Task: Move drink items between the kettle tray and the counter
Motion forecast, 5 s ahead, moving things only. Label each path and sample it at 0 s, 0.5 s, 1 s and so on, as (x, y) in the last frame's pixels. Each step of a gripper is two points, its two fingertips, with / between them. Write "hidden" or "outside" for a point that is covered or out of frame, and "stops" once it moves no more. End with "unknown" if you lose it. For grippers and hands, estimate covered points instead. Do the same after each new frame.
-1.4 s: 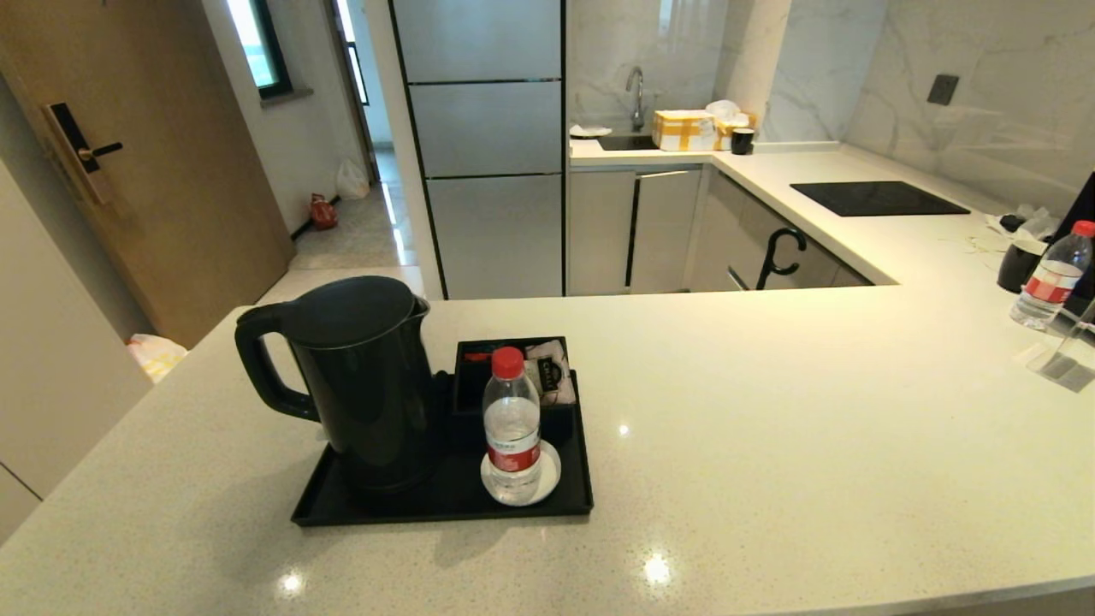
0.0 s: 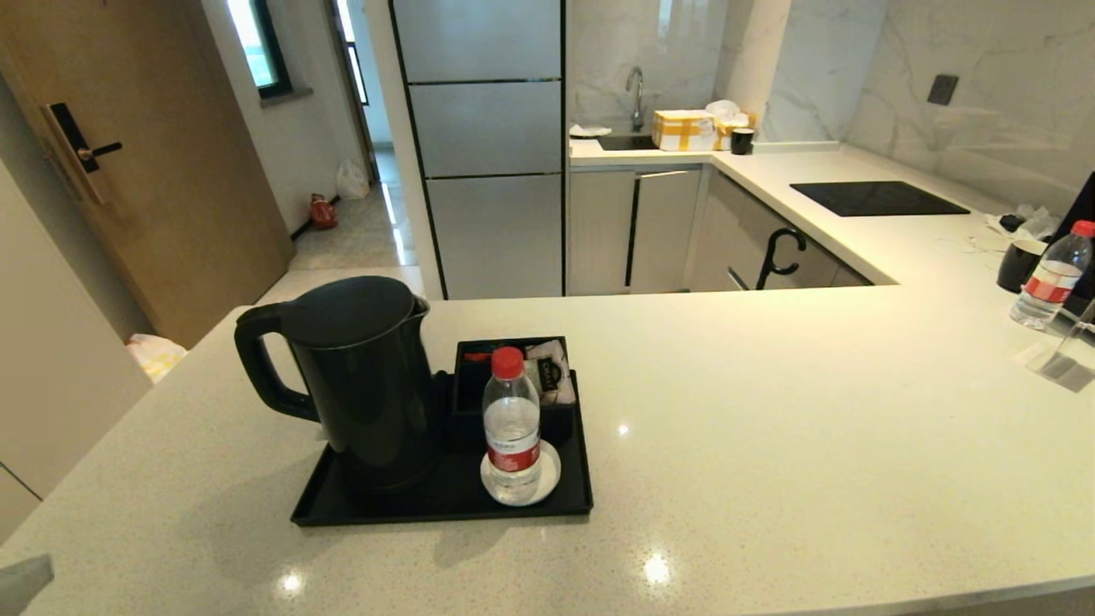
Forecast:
robot's left gripper: (36, 564)/(42, 564) (165, 473)/(171, 473) (183, 425)/(248, 420) (199, 383)/(283, 375) (207, 375)/(296, 368) (196, 354)/(291, 352) (201, 347)/(296, 347) (208, 352)/(301, 352) (206, 351)/(299, 351) (226, 355)/(274, 354) (240, 354)/(262, 354)

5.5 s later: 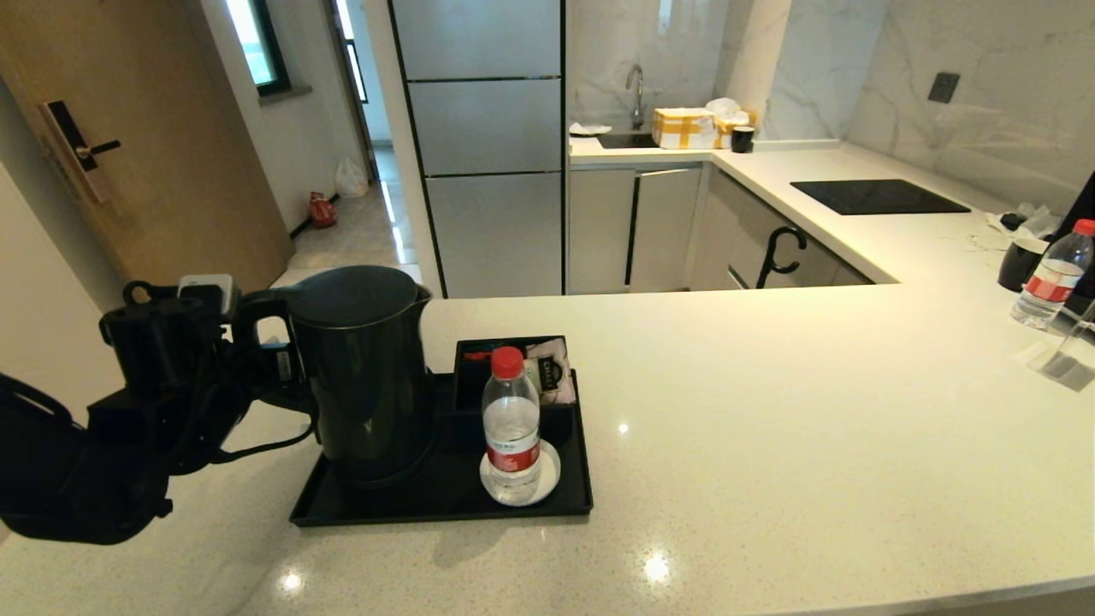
black electric kettle: (349, 370) (352, 346) (282, 332) (188, 335) (137, 367) (142, 406) (151, 411) (151, 411) (154, 409) stops
robot's left gripper: (250, 338)/(271, 336) (253, 314)/(274, 311) (230, 303)/(252, 299) (60, 318)/(86, 312) outside/(8, 362) (17, 402)/(44, 397) (44, 415)/(69, 411) (35, 428)/(78, 420) (8, 428)/(97, 411) outside/(99, 408) outside/(97, 410)

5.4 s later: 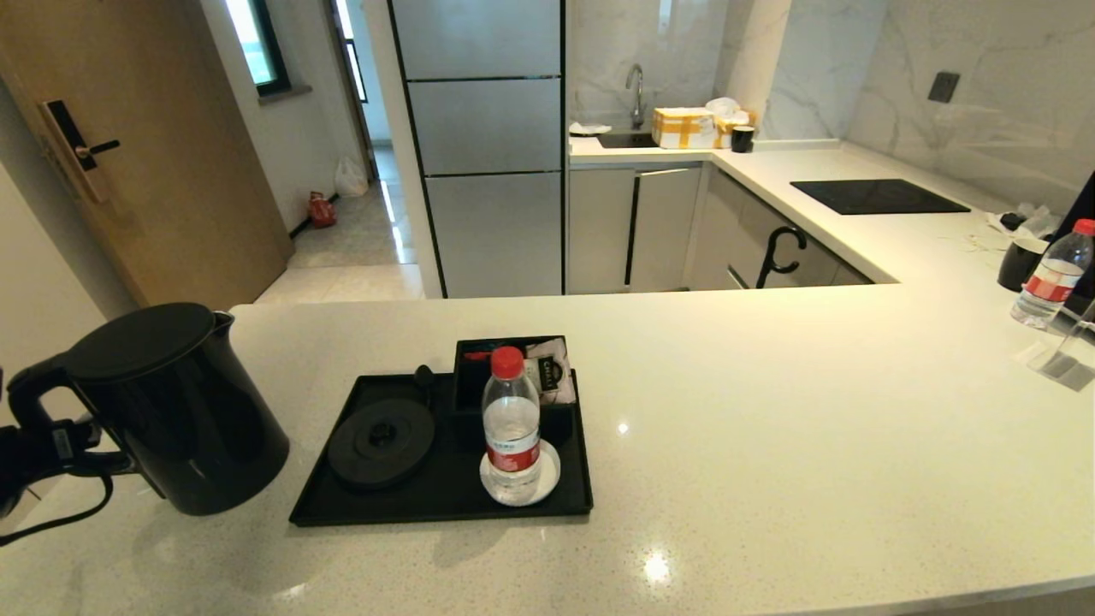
robot's left gripper: outside/(101, 409) outside/(117, 415) outside/(117, 427) outside/(119, 434) outside/(113, 440) outside/(92, 454) outside/(74, 471) outside (70, 484)/(75, 484) (199, 480)/(203, 481) (298, 485)/(301, 485)

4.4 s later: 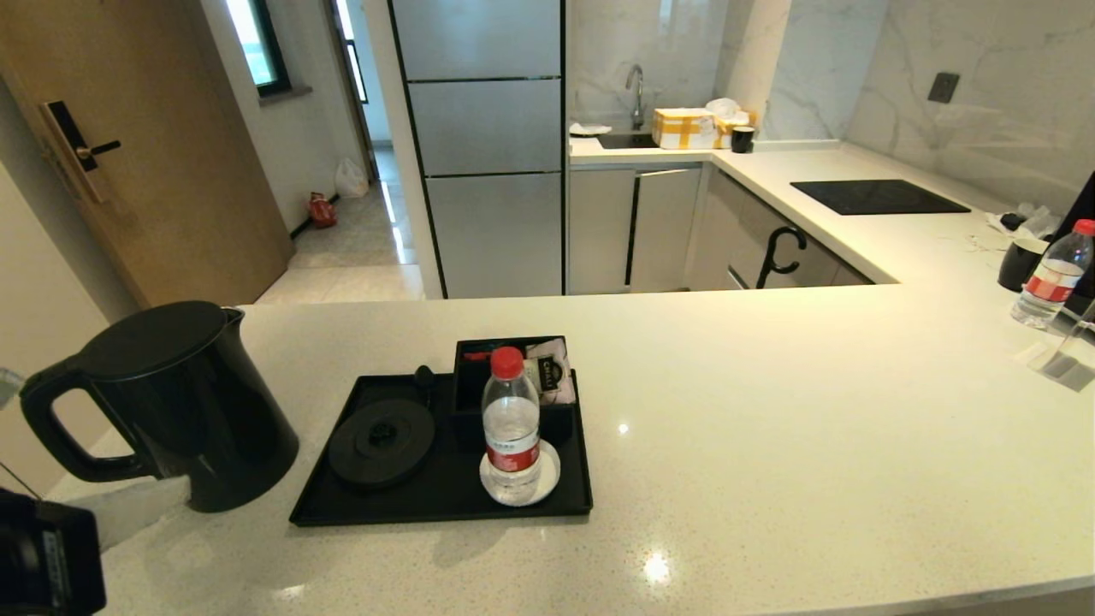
robot's left gripper: (181, 480)/(185, 481) (292, 481)/(295, 482) (303, 488)/(306, 489) (306, 466)/(309, 466) (304, 481)/(307, 481) (327, 481)/(333, 482) (362, 439)/(409, 444) (396, 415)/(455, 426) (449, 413)/(511, 444) (467, 403)/(532, 433) (479, 388)/(545, 415)

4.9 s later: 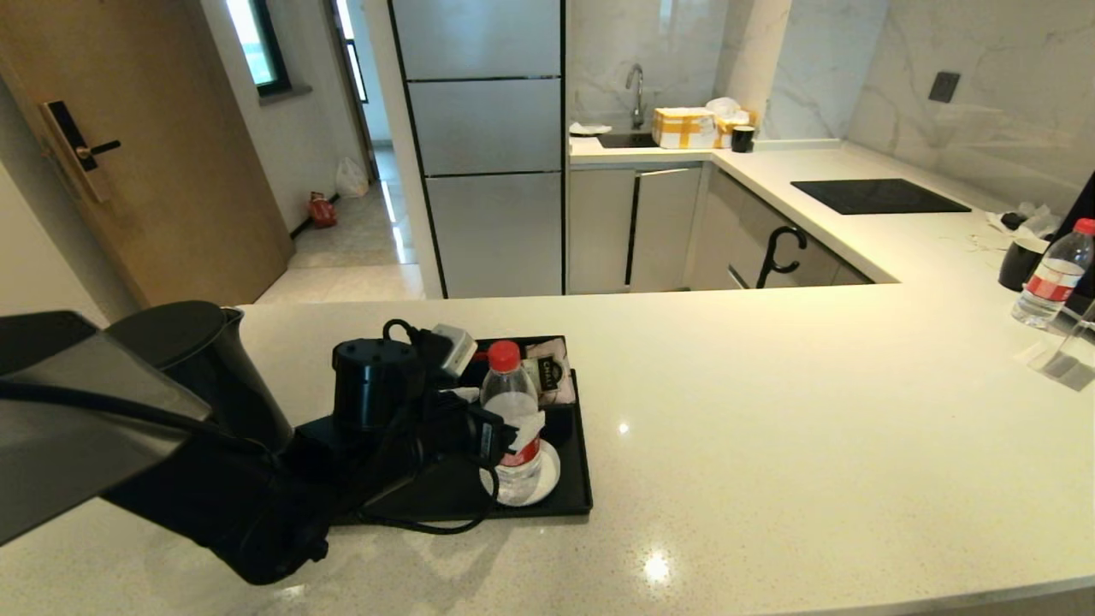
water bottle with red cap: (510, 423) (506, 415) (502, 406) (484, 385) (330, 354) (177, 387) (54, 435) hidden hidden hidden (0, 510)
robot's left gripper: (478, 388)/(543, 415) (491, 394)/(533, 412) (499, 395)/(533, 410) (475, 368)/(514, 381) (311, 343)/(362, 344) (153, 380)/(218, 372) outside/(59, 396) outside outside outside outside

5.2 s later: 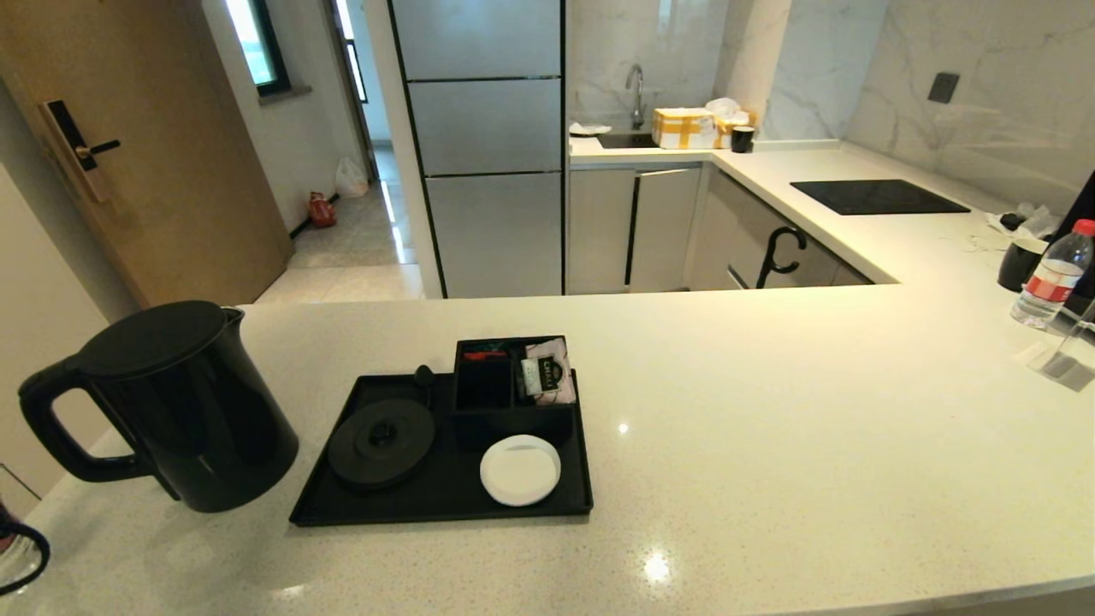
robot's left gripper: outside outside outside/(4, 496) outside/(35, 488) outside/(39, 487) outside/(30, 488) outside outside outside outside outside

